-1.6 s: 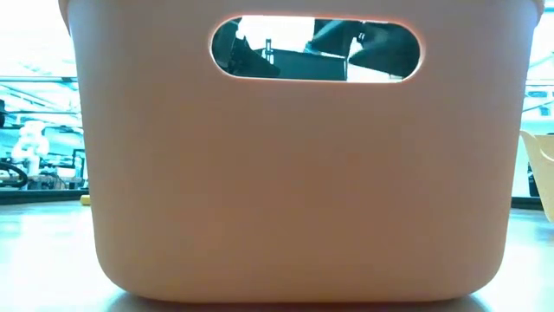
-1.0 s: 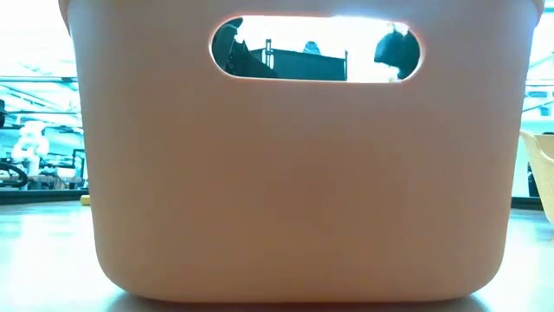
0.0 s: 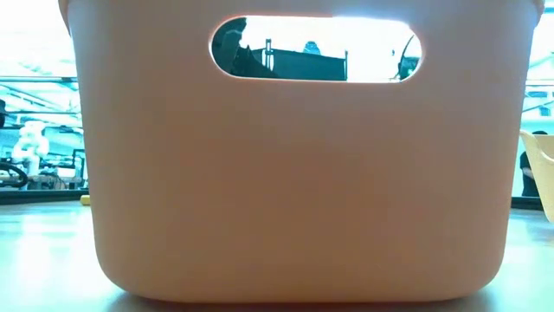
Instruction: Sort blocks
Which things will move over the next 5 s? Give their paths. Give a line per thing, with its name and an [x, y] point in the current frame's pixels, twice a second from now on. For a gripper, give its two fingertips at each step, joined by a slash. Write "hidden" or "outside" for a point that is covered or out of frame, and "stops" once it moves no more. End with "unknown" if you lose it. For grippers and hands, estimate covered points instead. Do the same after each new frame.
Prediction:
left gripper: [280, 78]/[274, 83] [290, 69]/[286, 76] [297, 63]/[294, 71] stops
right gripper: [441, 178]/[476, 182] [452, 192]/[487, 196] [463, 201]/[495, 204] [485, 204]/[505, 205] [454, 147]/[472, 149] [476, 113]/[493, 114] outside outside outside outside outside

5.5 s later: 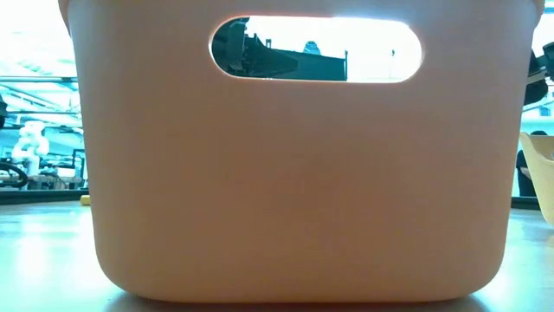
left gripper: [298, 61]/[295, 69] [298, 61]/[295, 69] [298, 61]/[295, 69] [269, 96]/[259, 102] [251, 117]/[238, 121] outside outside outside outside outside outside
right gripper: outside outside outside outside [313, 80]/[378, 87] [307, 95]/[372, 100] [307, 94]/[374, 97] [307, 87]/[385, 89] [309, 78]/[398, 80] [307, 76]/[399, 79] [305, 73]/[398, 78]

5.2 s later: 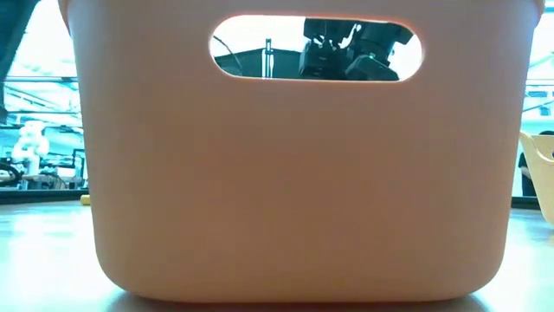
long yellow block: [92, 200] [92, 200] [91, 200] [84, 200] hidden hidden [218, 53] [231, 50] [241, 52] [333, 64] hidden
left gripper: outside outside [97, 200]/[134, 200] [95, 201]/[107, 199] [140, 163]/[150, 161] [179, 117]/[182, 117] [217, 70]/[212, 72] [232, 39]/[226, 47] [243, 40]/[236, 48] [234, 36]/[233, 49] [222, 44]/[231, 55]
right gripper: [305, 72]/[397, 78] [302, 70]/[395, 78] [303, 69]/[396, 76] [305, 69]/[400, 75] [310, 76]/[408, 75] [271, 67]/[328, 71] [229, 58]/[242, 67] [225, 67]/[232, 71] [235, 72]/[245, 68] [324, 70]/[337, 76] outside

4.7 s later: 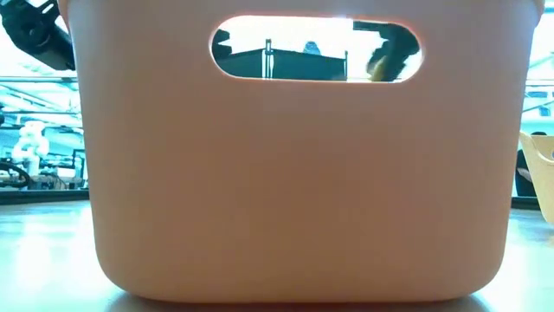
left gripper: [229, 34]/[231, 49] [216, 53]/[230, 60] [216, 49]/[233, 56] [207, 56]/[221, 63] [199, 61]/[211, 68] [199, 62]/[212, 69] [203, 62]/[216, 69] [209, 61]/[222, 67] [215, 60]/[228, 66] [216, 56]/[230, 62] [216, 55]/[230, 61]
right gripper: [368, 69]/[382, 80] outside outside outside outside [544, 217]/[552, 214] outside outside outside outside outside

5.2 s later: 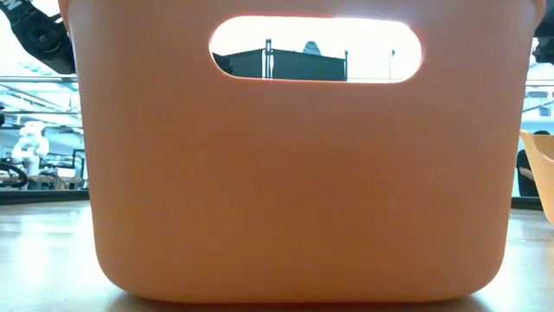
right gripper: outside outside outside outside [355, 122]/[390, 126] [312, 169]/[351, 172] [316, 180]/[346, 182] [321, 191]/[341, 191] [325, 188]/[338, 188] [329, 132]/[341, 132] [345, 87]/[357, 87]

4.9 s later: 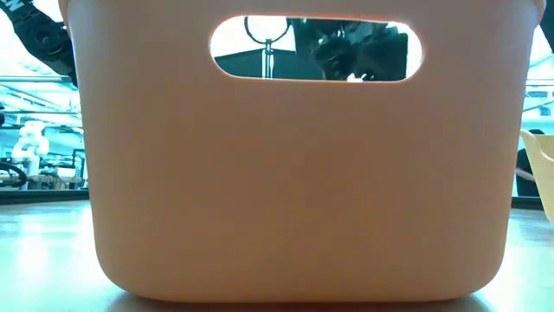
right gripper: [345, 87]/[357, 87] outside outside outside outside outside outside outside [359, 191]/[398, 191] [373, 199]/[402, 199] [380, 196]/[398, 196]

